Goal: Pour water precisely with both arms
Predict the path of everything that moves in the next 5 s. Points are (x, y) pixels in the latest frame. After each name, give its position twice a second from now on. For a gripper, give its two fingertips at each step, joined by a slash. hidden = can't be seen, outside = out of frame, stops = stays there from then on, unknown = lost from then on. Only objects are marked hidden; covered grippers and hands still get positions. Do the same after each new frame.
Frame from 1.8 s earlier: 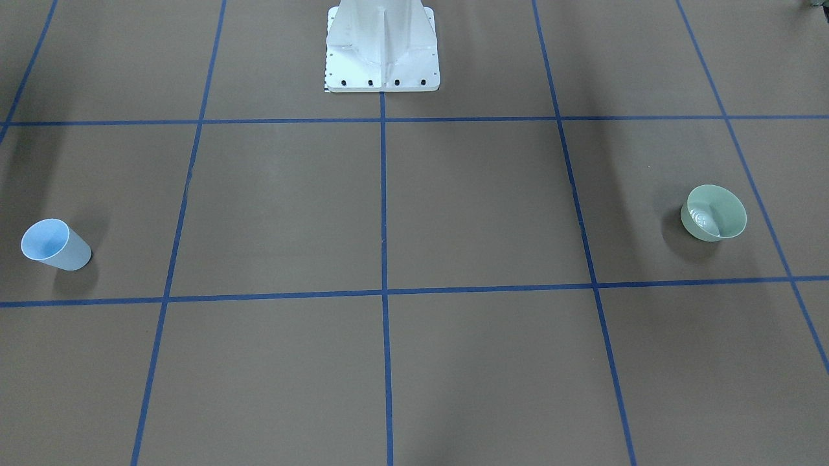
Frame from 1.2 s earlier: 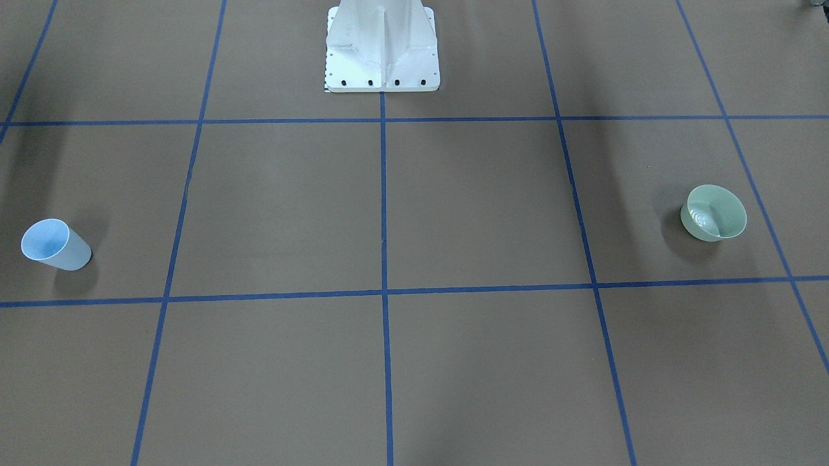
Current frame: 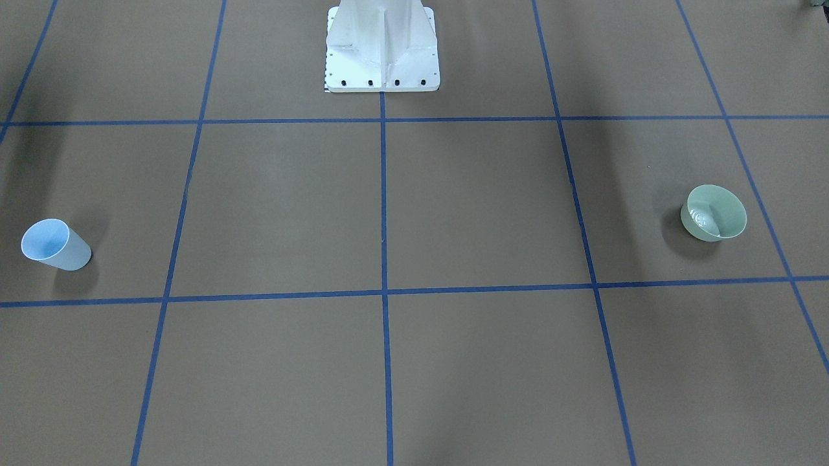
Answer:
pale green bowl: (714, 214) (714, 214) (714, 214) (712, 213) (710, 213) (708, 212) (655, 219) (588, 228) (504, 233) (400, 228) (382, 230)
robot's left gripper: outside outside/(807, 168) (805, 203)/(766, 190) (761, 217)/(724, 209) (741, 220)/(715, 214) (722, 218)/(721, 218) (703, 221)/(701, 220) (646, 235)/(645, 235) (527, 245)/(526, 244) (423, 240)/(422, 240) (409, 242)/(407, 242)

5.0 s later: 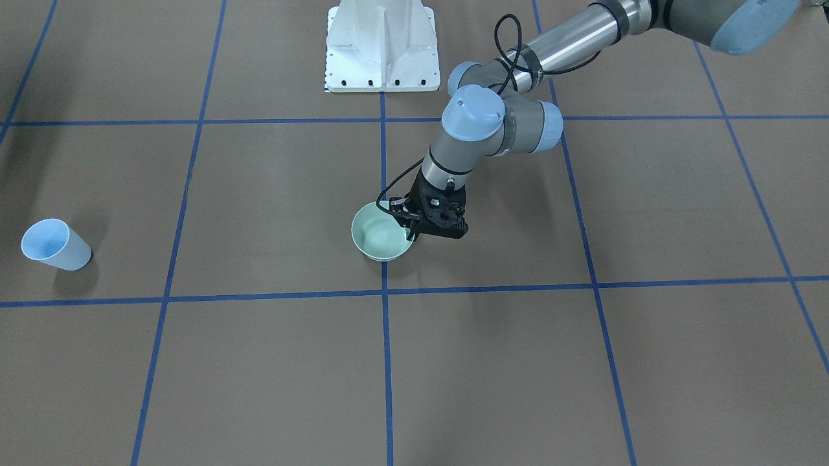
robot's left gripper: (409, 242)/(408, 242) (418, 237)/(388, 231) (479, 209)/(433, 199) (653, 202)/(607, 184) (818, 206)/(767, 185) outside outside outside stops
robot's right gripper: outside outside outside outside (33, 191)/outside (94, 203)/(44, 199) (105, 211)/(59, 200) (91, 227)/(49, 212) (91, 250)/(50, 233) (82, 265)/(41, 247) (78, 267)/(39, 250)

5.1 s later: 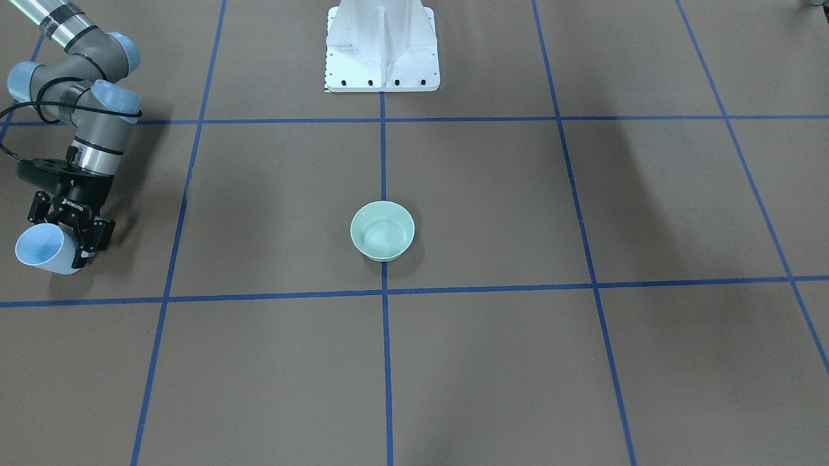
light blue cup: (49, 249) (49, 256) (55, 261) (156, 240) (257, 218) (310, 205) (330, 198) (348, 192) (351, 193) stops
robot's right gripper: (76, 268)/(40, 251) (67, 275)/(35, 261) (101, 287)/(67, 275) (187, 278)/(152, 272) (288, 234)/(251, 241) (335, 197)/(306, 215) (352, 184)/(329, 205) (354, 182)/(329, 202) (353, 176)/(327, 194) (355, 173)/(327, 190) (361, 179)/(333, 194)

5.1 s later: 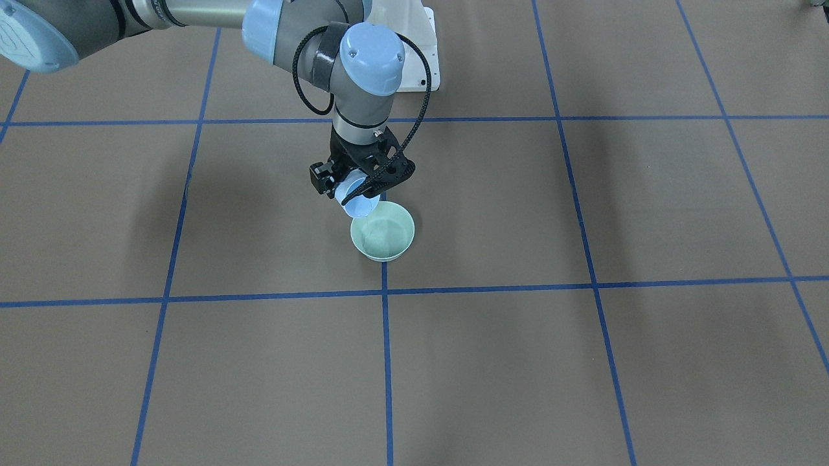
light blue cup: (356, 193) (358, 187) (360, 181) (360, 174) (358, 167) (358, 168) (356, 171) (347, 185) (338, 198) (276, 209) (195, 217)
robot's right gripper: (360, 178)/(332, 193) (369, 178)/(341, 192) (366, 164)/(337, 175) (365, 163)/(336, 172) (361, 154)/(333, 163) (360, 155)/(331, 164) (364, 160)/(336, 169) (377, 186)/(347, 201) (353, 184)/(320, 203) (312, 204)/(277, 222) (244, 221)/(206, 234)

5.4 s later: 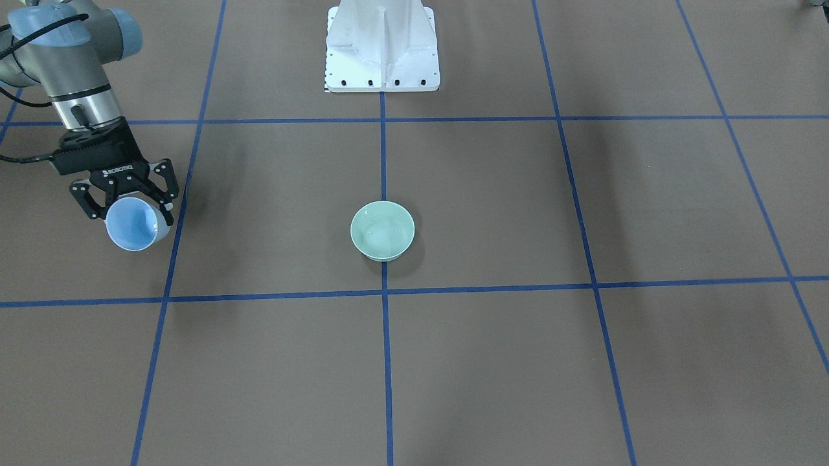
light blue cup: (136, 224) (84, 240) (50, 251) stops
robot's left gripper: outside outside outside outside outside outside outside outside outside outside/(808, 155) (773, 186)/(726, 181)
robot's right gripper: (181, 224)/(141, 235) (122, 244)/(81, 252) (76, 261)/(35, 268) (67, 263)/(26, 269) (73, 261)/(20, 268) (77, 257)/(20, 266) (74, 255)/(15, 265) (49, 262)/outside (1, 269)/outside outside outside

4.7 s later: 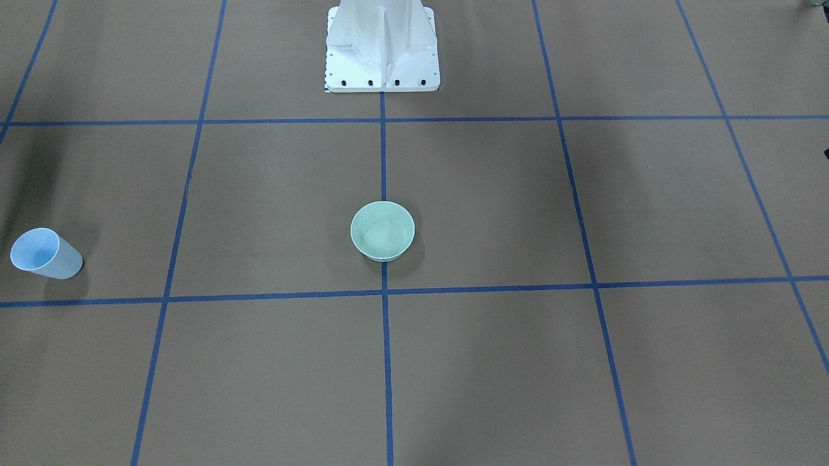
pale green bowl: (382, 230) (382, 230) (382, 230) (382, 230) (382, 230) (382, 230) (382, 230) (382, 230) (378, 226) (459, 218) (569, 209)
robot's left gripper: outside/(784, 163) (733, 195)/(685, 192) (612, 206)/(564, 207) (532, 210)/(485, 211) (477, 215)/(432, 208) (454, 221)/(410, 219) (433, 229)/(393, 232) (418, 233)/(400, 234) (406, 229)/(405, 229) (470, 219)/(469, 219) (613, 211)/(612, 211)

